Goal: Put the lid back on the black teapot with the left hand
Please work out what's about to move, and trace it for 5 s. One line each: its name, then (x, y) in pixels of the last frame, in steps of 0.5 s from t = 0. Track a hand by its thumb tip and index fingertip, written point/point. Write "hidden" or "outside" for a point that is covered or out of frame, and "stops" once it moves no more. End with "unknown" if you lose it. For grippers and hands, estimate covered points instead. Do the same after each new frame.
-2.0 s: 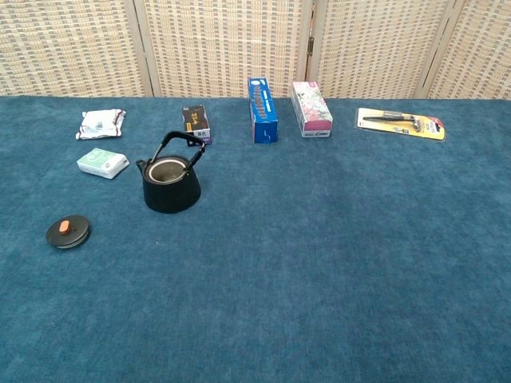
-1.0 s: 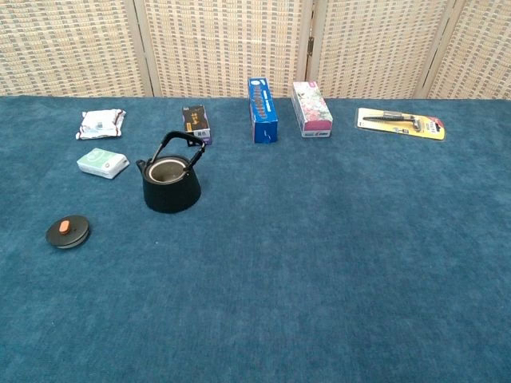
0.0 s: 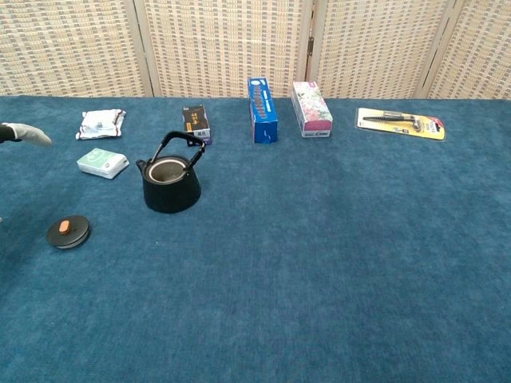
black teapot lid with orange knob: (68, 231) (68, 231) (68, 231) (68, 231) (68, 231) (68, 231) (68, 231) (68, 231) (68, 231) (63, 229) (54, 209)
left robot hand: (1, 219)/(51, 144) (8, 234)/(53, 166) (23, 240)/(64, 187) (35, 243)/(69, 199) (45, 247)/(77, 205) (52, 249)/(81, 209) (57, 251)/(83, 213) (59, 249)/(82, 212) (61, 251)/(80, 215) (57, 248)/(75, 213) (46, 227)/(66, 193)

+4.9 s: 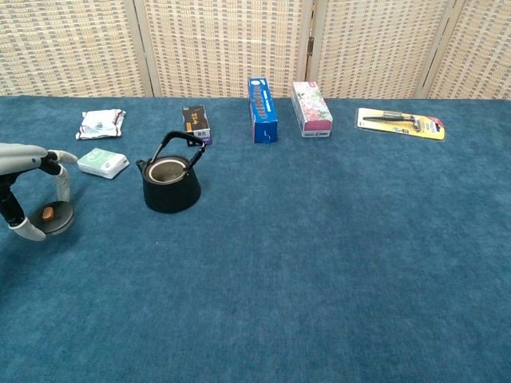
black teapot lid with orange knob: (52, 219) (61, 172) (104, 160) (134, 153) (151, 152) (160, 158) (164, 163) (167, 169) stops
left robot hand: (44, 237)/(64, 202) (54, 189)/(74, 156) (96, 177)/(116, 145) (126, 169)/(144, 139) (145, 168)/(160, 139) (154, 172)/(167, 145) (159, 177)/(171, 149) (156, 174)/(172, 148) (149, 172)/(168, 142) (82, 170)/(109, 130) (42, 169)/(73, 122)

